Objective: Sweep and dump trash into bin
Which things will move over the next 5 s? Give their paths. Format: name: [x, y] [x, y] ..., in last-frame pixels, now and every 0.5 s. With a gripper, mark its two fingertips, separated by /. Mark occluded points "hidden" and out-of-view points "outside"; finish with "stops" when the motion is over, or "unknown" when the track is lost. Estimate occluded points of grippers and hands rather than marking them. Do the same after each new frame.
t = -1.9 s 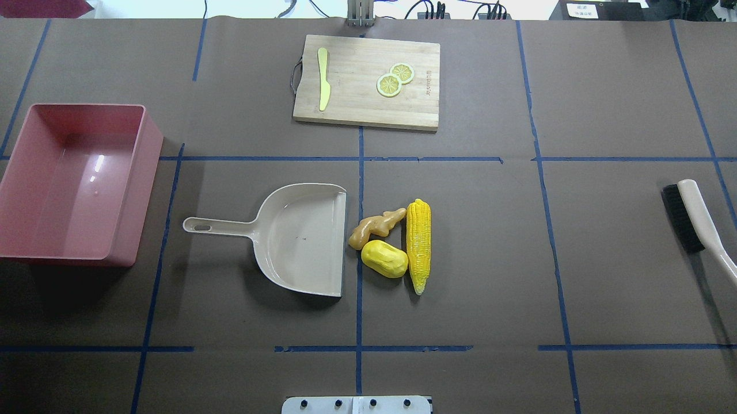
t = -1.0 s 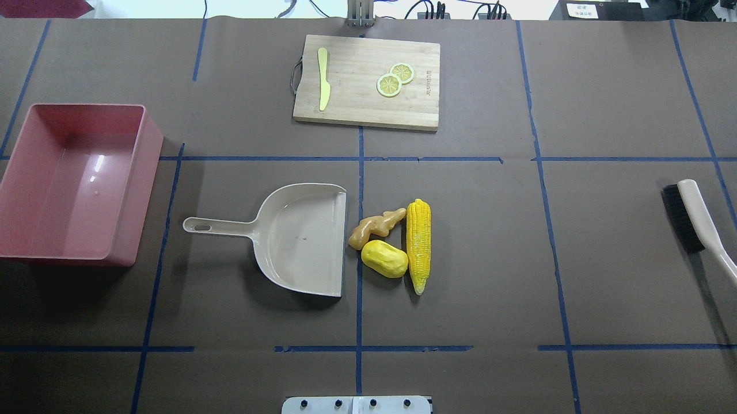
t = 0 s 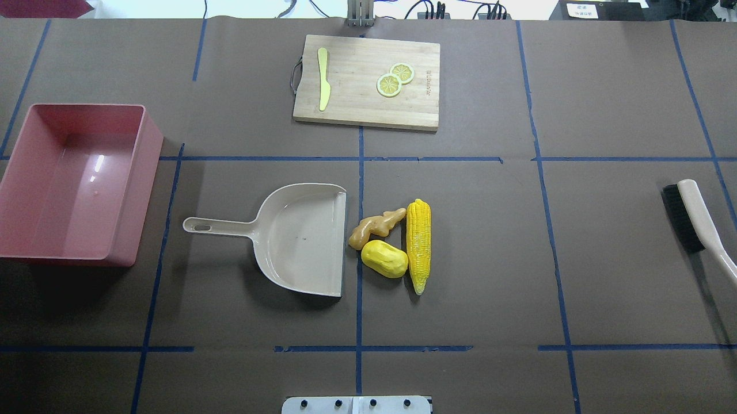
white brush with black bristles: [707, 236] [707, 236] [707, 236] [707, 236] [706, 236] [704, 236] [700, 233] [693, 226] [687, 221] stops
robot's left gripper: outside outside outside outside outside outside outside outside [12, 110]/[30, 153] [164, 147]/[166, 193] [217, 195]/[212, 240]
robot's right gripper: outside outside outside [717, 247]/outside [698, 265]/outside [700, 269]/[720, 266] [702, 267]/[713, 265] [690, 257]/[701, 256] [684, 253]/[696, 251] stops

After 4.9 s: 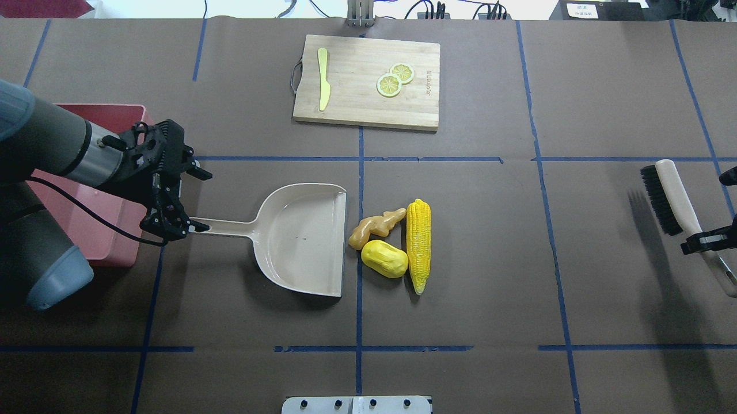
white brush with black bristles: [686, 220] [686, 220] [686, 220] [687, 220] [687, 220] [687, 220] [687, 220] [687, 219] [686, 219] [685, 219] [666, 221]
beige dustpan: [286, 237] [286, 237] [286, 237] [285, 237] [284, 238] [290, 225] [283, 208] [284, 215] [286, 225] [289, 235] [294, 233]
yellow corn cob: [418, 245] [418, 245] [418, 245] [418, 245] [418, 245] [428, 245] [439, 246] stops
robot's left gripper: [209, 184]/[205, 230] [227, 208]/[223, 251] [238, 215]/[235, 256] [245, 230]/[240, 271] [252, 236]/[249, 264] [259, 226]/[258, 240] [247, 204]/[247, 219] [238, 211]/[237, 227] [248, 235]/[246, 250] [253, 238]/[253, 253] [259, 236]/[260, 251]
robot's right gripper: [683, 251]/[694, 249] [682, 251]/[694, 249] [682, 251]/[694, 249] [683, 251]/[694, 250] [684, 251]/[695, 250] [684, 251]/[695, 250] [684, 251]/[695, 249] [684, 251]/[695, 249] [683, 251]/[694, 250] [682, 251]/[693, 249] [660, 252]/[671, 251]

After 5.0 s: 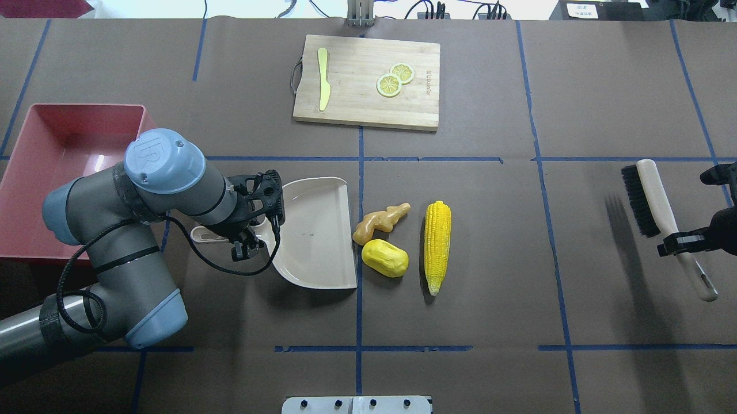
white brush with black bristles: [666, 221] [613, 233] [544, 251] [467, 266] [412, 270] [377, 267] [355, 265] [343, 263] [340, 263] [343, 264] [353, 265]
yellow corn cob: [436, 246] [436, 246] [436, 246] [421, 247] [386, 248] [351, 245] [327, 241] [318, 239] [317, 238] [319, 240] [323, 241]
tan ginger root: [380, 222] [380, 222] [380, 222] [379, 220] [366, 207] [337, 196] [315, 193] stops
yellow lumpy potato: [385, 259] [385, 259] [385, 259] [381, 259] [357, 259] [326, 258] [306, 255] [297, 251] stops
robot's right gripper: [660, 252]/[671, 251] [609, 263]/[620, 263] [543, 280]/[554, 281] [456, 297]/[468, 298] [394, 298]/[405, 299] [359, 295]/[370, 297] [340, 292]/[352, 294] [328, 291]/[340, 292] [325, 290]/[338, 292] [328, 291]/[341, 293] [341, 294]/[354, 295]

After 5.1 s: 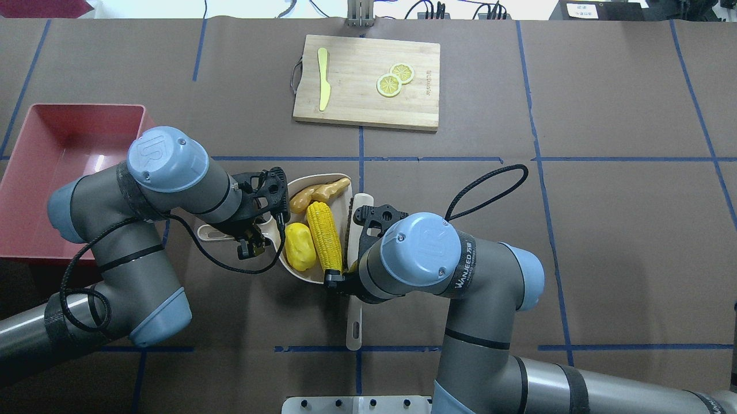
white brush with black bristles: [356, 266] [366, 266] [386, 265] [408, 262] [421, 260] [426, 260] [429, 259] stops
beige dustpan: [298, 230] [299, 229] [304, 225] [309, 219] [307, 210] [278, 183] [228, 141] [179, 99] [133, 75] [91, 69] [49, 63]
yellow corn cob: [325, 241] [327, 241] [338, 237] [347, 231] [348, 222] [318, 194] [268, 152] [217, 110] [169, 86] [126, 82] [82, 78]
tan ginger root: [319, 193] [320, 193] [332, 186] [339, 179] [338, 170] [307, 143] [255, 104] [202, 64] [156, 41] [115, 36] [74, 31]
yellow lumpy potato: [299, 247] [299, 246] [304, 242] [309, 237] [308, 230] [279, 204] [228, 163] [177, 122] [130, 99] [87, 93] [44, 88]
robot's left gripper: [266, 233]/[267, 248] [265, 233]/[266, 248] [269, 230]/[270, 245] [274, 226]/[275, 241] [272, 218]/[275, 233] [254, 190]/[256, 204] [210, 151]/[213, 165] [148, 112]/[149, 126] [88, 91]/[88, 104] [27, 80]/[26, 93] outside
robot's right gripper: [345, 293]/[358, 295] [352, 293]/[365, 294] [376, 294]/[389, 294] [395, 291]/[409, 291] [417, 289]/[430, 288] [421, 289]/[434, 288] stops

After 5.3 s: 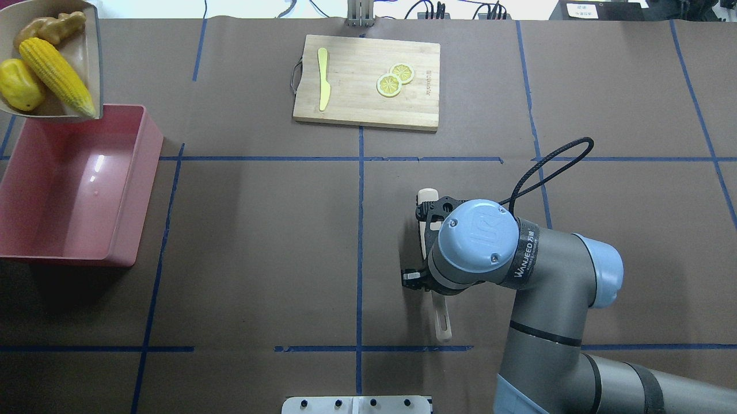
beige dustpan: [25, 60] [18, 76] [11, 93] [6, 103] [3, 106] hidden hidden [0, 120] [8, 102] [27, 85] [118, 112]
yellow corn cob: [58, 76] [47, 95] [35, 114] [29, 124] [25, 127] [55, 149] [78, 146] [88, 149] stops
tan ginger root: [52, 28] [44, 46] [37, 65] [33, 76] [29, 79] [60, 101] [107, 143] [115, 145] stops
yellow lumpy potato: [20, 85] [12, 102] [4, 118] [0, 129] [0, 134] [3, 152] [41, 186] [75, 181] [82, 180] stops
robot's left gripper: outside outside outside outside outside outside outside outside outside outside [74, 112]/[72, 126]

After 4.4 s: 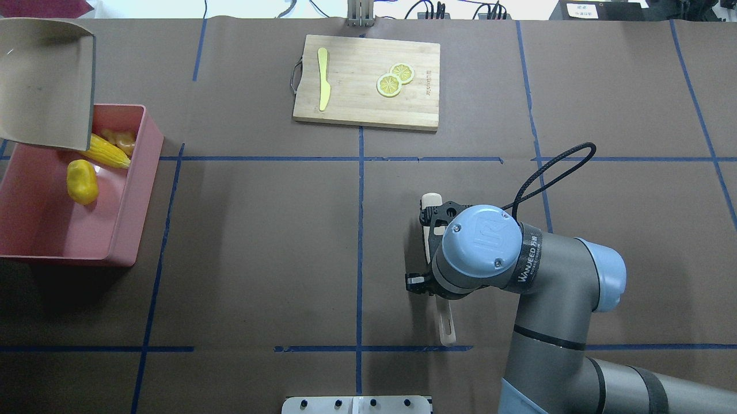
beige dustpan: [17, 82] [108, 109] [196, 147] [262, 200] [293, 227] [303, 236] stops
robot's left gripper: outside [61, 106]/[59, 121] [165, 150]/[162, 165] [228, 199]/[227, 214] [260, 233]/[259, 248] [272, 232]/[271, 259] [271, 223]/[270, 257] [248, 188]/[250, 232] [176, 130]/[187, 173] [73, 103]/[94, 143] outside

